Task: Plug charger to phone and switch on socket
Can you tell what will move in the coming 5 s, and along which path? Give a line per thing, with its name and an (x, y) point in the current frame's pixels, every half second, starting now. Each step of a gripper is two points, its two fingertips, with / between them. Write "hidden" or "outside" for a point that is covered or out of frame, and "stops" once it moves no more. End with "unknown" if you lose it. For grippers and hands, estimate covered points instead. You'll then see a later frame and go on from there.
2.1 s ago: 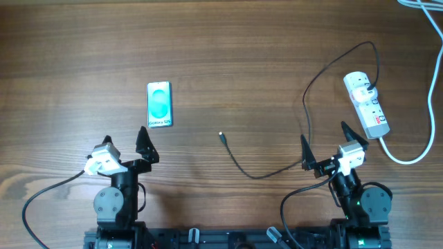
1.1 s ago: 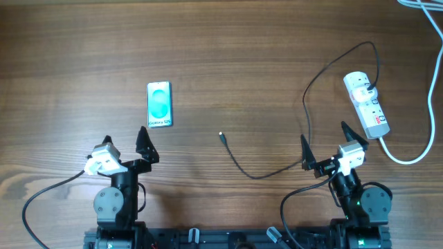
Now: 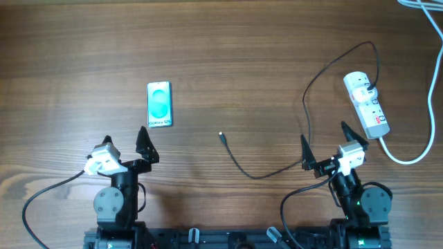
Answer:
robot's left gripper: (109, 136)/(142, 127) (109, 136)/(142, 127) (109, 136)/(142, 127) (109, 136)/(142, 127) (109, 136)/(142, 127) (108, 136)/(140, 127) (112, 132)/(144, 125) (126, 121)/(154, 116) (163, 119)/(187, 103) (169, 120)/(191, 104) (180, 116)/(181, 116)

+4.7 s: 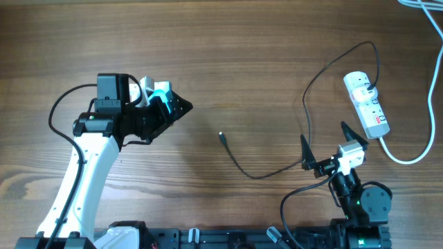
blue-screen Galaxy phone: (159, 104) (159, 104) (159, 104) (159, 104) (159, 104) (159, 104) (159, 104) (159, 104) (163, 106) (164, 106) (169, 120)
robot's left gripper: (169, 123)/(191, 106) (180, 116)/(180, 116) (189, 121)/(189, 121) (197, 127)/(199, 126) (205, 138)/(213, 135) (154, 106)/(183, 93) (142, 104)/(173, 94) (146, 109)/(175, 100) (156, 117)/(182, 108) (158, 126)/(186, 115) (158, 118)/(174, 111)

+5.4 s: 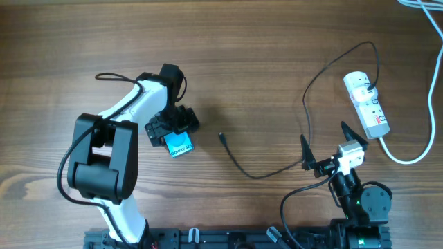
blue-screen Galaxy phone: (175, 134) (175, 134) (176, 134) (176, 134) (176, 133) (181, 132) (183, 131) (183, 133) (185, 138) (193, 145) (199, 146)
robot's left gripper: (164, 144)/(192, 132) (164, 138)/(192, 124) (161, 131)/(188, 116) (162, 128)/(185, 116) (164, 131)/(186, 121) (171, 128)/(191, 122) (171, 128)/(192, 119) (171, 130)/(193, 121) (172, 136)/(192, 131) (187, 141)/(206, 136) (191, 142)/(210, 136)
robot's right gripper: (303, 136)/(340, 123) (303, 136)/(340, 123) (303, 136)/(340, 123) (303, 136)/(340, 123) (303, 135)/(341, 122) (282, 115)/(306, 98) (224, 132)/(243, 126) (208, 151)/(228, 141) (198, 154)/(217, 144) (185, 156)/(203, 152) (191, 151)/(202, 151)

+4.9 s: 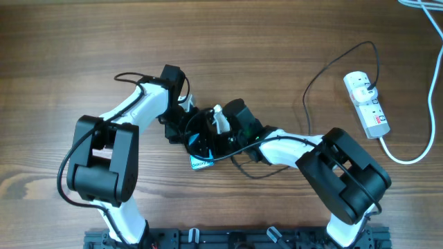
blue-screen Galaxy phone: (199, 146) (199, 145) (199, 144) (197, 132) (197, 117) (204, 114) (202, 119) (193, 132) (188, 139) stops
robot's left gripper: (191, 142)/(210, 136) (190, 142)/(215, 134) (190, 143)/(217, 132) (194, 126)/(218, 118) (206, 105)/(218, 102) (215, 105)/(221, 104) (222, 107)/(222, 107) (179, 123)/(180, 122) (188, 132)/(189, 132) (188, 133)/(191, 132) (185, 133)/(194, 130)
robot's right gripper: (189, 150)/(203, 150) (197, 151)/(202, 151) (199, 150)/(199, 150) (199, 136)/(199, 136) (194, 124)/(194, 124) (205, 124)/(205, 124) (207, 124)/(205, 123) (220, 120)/(234, 125) (221, 116)/(238, 119) stops

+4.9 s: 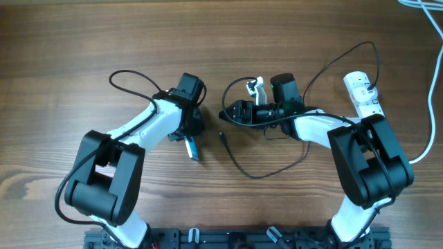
blue-screen Galaxy phone: (189, 138) (190, 139) (195, 136) (199, 98) (186, 97) (172, 103) (168, 106) (168, 106) (168, 105) (168, 105) (170, 100)
black charging cable: (307, 114) (307, 114) (307, 114) (307, 114) (307, 114) (307, 114) (307, 114) (307, 114) (307, 114) (307, 114) (316, 116)
robot's left gripper: (186, 133)/(194, 130) (188, 133)/(189, 133) (197, 131)/(198, 131) (202, 89)/(203, 88) (197, 86)/(198, 86) (180, 94)/(181, 93) (174, 98)/(175, 97) (174, 98)/(175, 97) (174, 97)/(174, 97) (174, 97)/(174, 96) (177, 91)/(178, 90)
robot's right gripper: (221, 116)/(238, 119) (221, 116)/(238, 119) (221, 116)/(238, 119) (221, 117)/(238, 120) (210, 140)/(226, 135) (226, 149)/(231, 146) (222, 143)/(226, 141) (220, 145)/(228, 140) (220, 143)/(226, 139) (222, 141)/(222, 141) (243, 143)/(243, 142)

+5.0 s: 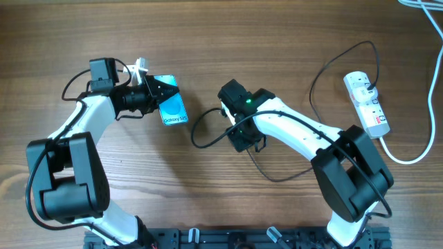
blue-screen Galaxy phone: (170, 100) (170, 100) (170, 100) (170, 95) (166, 83) (170, 77) (174, 72) (178, 66) (174, 65) stops
black charging cable: (316, 116) (317, 117) (317, 118) (315, 118) (289, 113) (288, 111) (286, 109) (285, 107) stops
robot's left gripper: (177, 91)/(178, 90) (177, 91)/(178, 90) (177, 91)/(178, 90) (179, 85)/(179, 84) (179, 71)/(179, 71) (189, 67)/(189, 67) (187, 54)/(187, 54) (191, 50)/(191, 50) (185, 48)/(186, 48) stops
robot's right gripper: (243, 143)/(243, 142) (245, 148)/(245, 148) (245, 148)/(245, 148) (236, 151)/(236, 151) (195, 141)/(195, 141) (189, 134)/(189, 134) (183, 120)/(183, 120) (190, 121)/(190, 121) (191, 115)/(191, 115) stops

